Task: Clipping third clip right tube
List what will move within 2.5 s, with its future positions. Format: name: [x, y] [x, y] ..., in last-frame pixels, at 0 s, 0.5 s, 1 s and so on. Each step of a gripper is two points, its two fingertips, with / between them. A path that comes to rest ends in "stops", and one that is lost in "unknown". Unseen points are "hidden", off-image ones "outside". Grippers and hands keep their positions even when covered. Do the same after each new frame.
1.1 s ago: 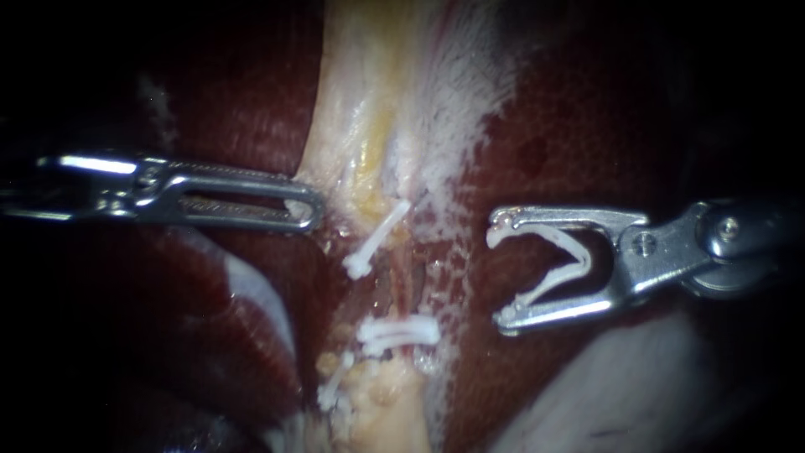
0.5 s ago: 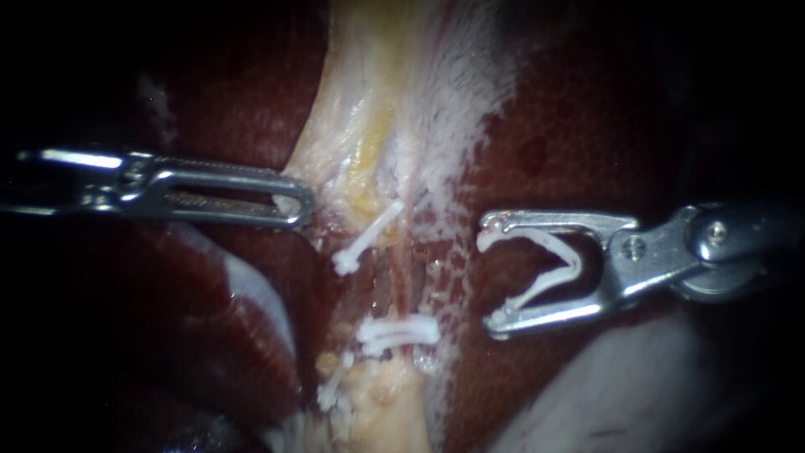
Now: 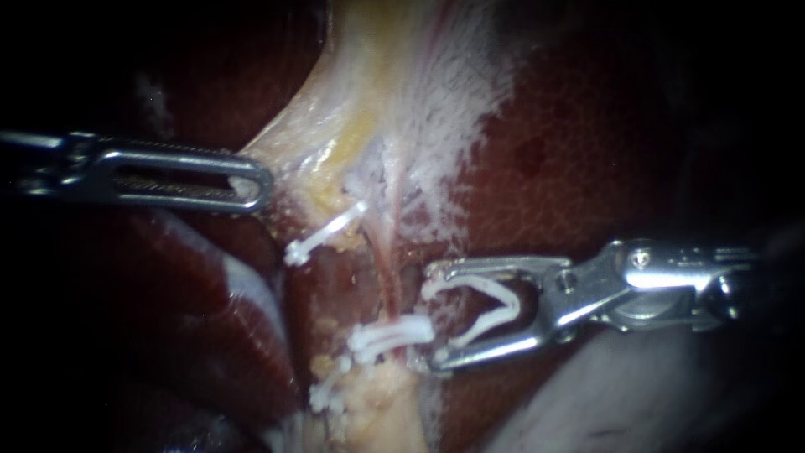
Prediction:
white V-shaped surgical clip: [477, 311] [446, 301] [426, 299] [395, 307] [380, 311] [377, 311]
pale yellowish gallbladder tissue: [355, 123] [340, 133] stops
slender white surgical clip: [324, 234] [311, 252] stops
left gripper: [269, 179]/[270, 189] [251, 203]/[252, 213] [248, 209]/[248, 219] stops
right gripper: [428, 272]/[429, 364] [398, 272]/[400, 348] [380, 272]/[379, 347] [353, 279]/[349, 354] [337, 289]/[336, 348] [335, 305]/[333, 326]

